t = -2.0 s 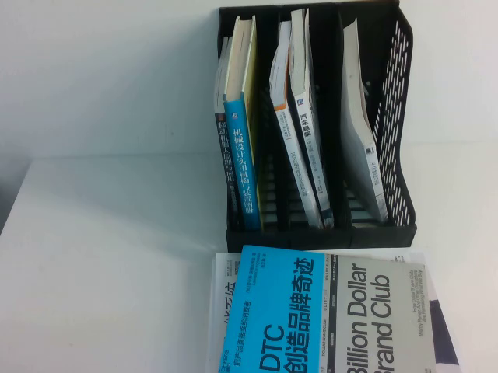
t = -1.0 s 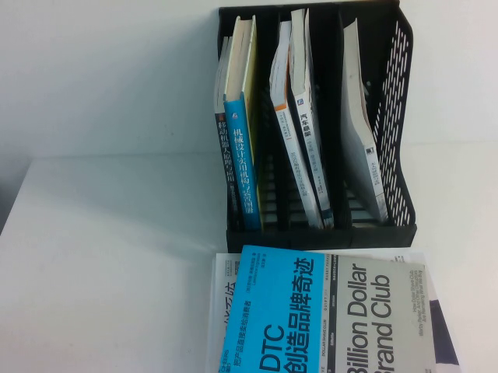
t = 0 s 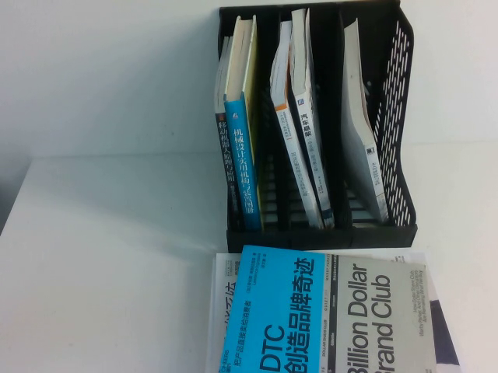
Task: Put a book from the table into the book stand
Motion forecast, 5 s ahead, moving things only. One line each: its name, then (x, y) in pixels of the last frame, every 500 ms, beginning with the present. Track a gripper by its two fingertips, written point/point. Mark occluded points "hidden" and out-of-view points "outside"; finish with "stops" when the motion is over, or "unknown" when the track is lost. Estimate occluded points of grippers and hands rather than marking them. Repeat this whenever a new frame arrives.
blue and grey DTC book: (328, 324) (328, 324) (328, 324) (328, 324) (328, 324) (328, 324) (328, 324) (328, 324) (321, 324) (295, 325) (268, 326)
robot's left gripper: outside outside outside outside (59, 266)/(59, 266) (125, 256)/(125, 256) (126, 222)/(126, 222) (141, 275)/(143, 274) (107, 324)/(134, 305) (149, 326)/(168, 302) (161, 336)/(183, 310)
robot's right gripper: outside outside outside outside outside outside (493, 322)/(493, 322) (458, 346)/(458, 346) (439, 324)/(439, 324) (388, 318)/(388, 318) (371, 324)/(371, 324)

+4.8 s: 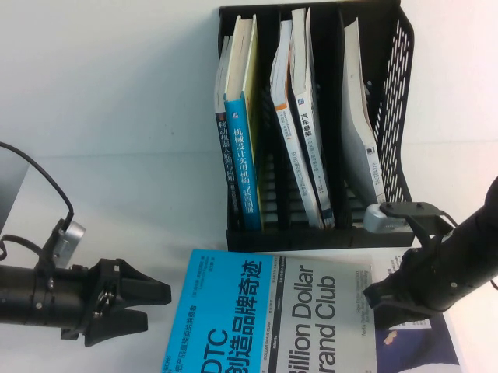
blue and grey DTC book: (274, 326) (260, 325) (246, 323) (222, 279) (228, 202) (269, 110) (297, 96) (325, 83) (354, 78) (358, 162) (396, 162)
thin white paperback book: (361, 132) (361, 132) (361, 132) (361, 132) (361, 132) (359, 134) (354, 138) (349, 143) (352, 141) (352, 137) (360, 132)
robot's left gripper: (151, 321)/(170, 297) (184, 355)/(205, 330) (189, 335)/(194, 327) (164, 270)/(171, 263) (144, 207)/(158, 201) (255, 15)/(272, 6) (268, 27)/(284, 21) (280, 36)/(296, 30) (322, 26)/(339, 21) (335, 41)/(362, 34) (330, 48)/(340, 47)
robot's right gripper: (376, 322)/(376, 322) (347, 324)/(347, 324) (375, 304)/(375, 304) (483, 244)/(483, 243) outside outside outside outside outside outside outside

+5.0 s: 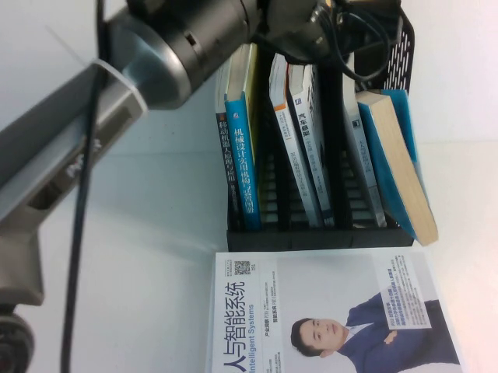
blue and grey DTC book: (396, 162) (396, 162) (396, 162) (395, 162) (388, 159) (382, 141) (385, 124) (381, 131) stops
robot's left gripper: (330, 48)/(340, 47) outside (128, 221)/(128, 221) (90, 247)/(90, 247) (90, 250)/(91, 250) (91, 252)/(92, 252) (90, 252)/(90, 252) (101, 242)/(101, 242) (147, 280)/(147, 280) (138, 290)/(138, 290) (119, 294)/(119, 294)
robot's right gripper: outside (469, 303)/(469, 303) (435, 252)/(435, 252) (421, 158)/(427, 155) (380, 226)/(424, 203) (381, 154)/(397, 145) (380, 113)/(396, 110) (417, 73)/(441, 66) outside outside outside

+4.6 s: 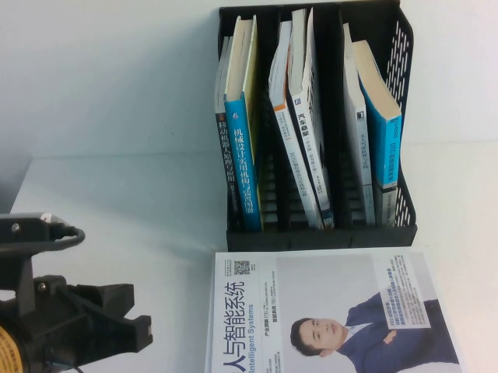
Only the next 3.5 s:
robot's left gripper: (135, 294)/(135, 294) (86, 276)/(86, 276) outside outside outside stops

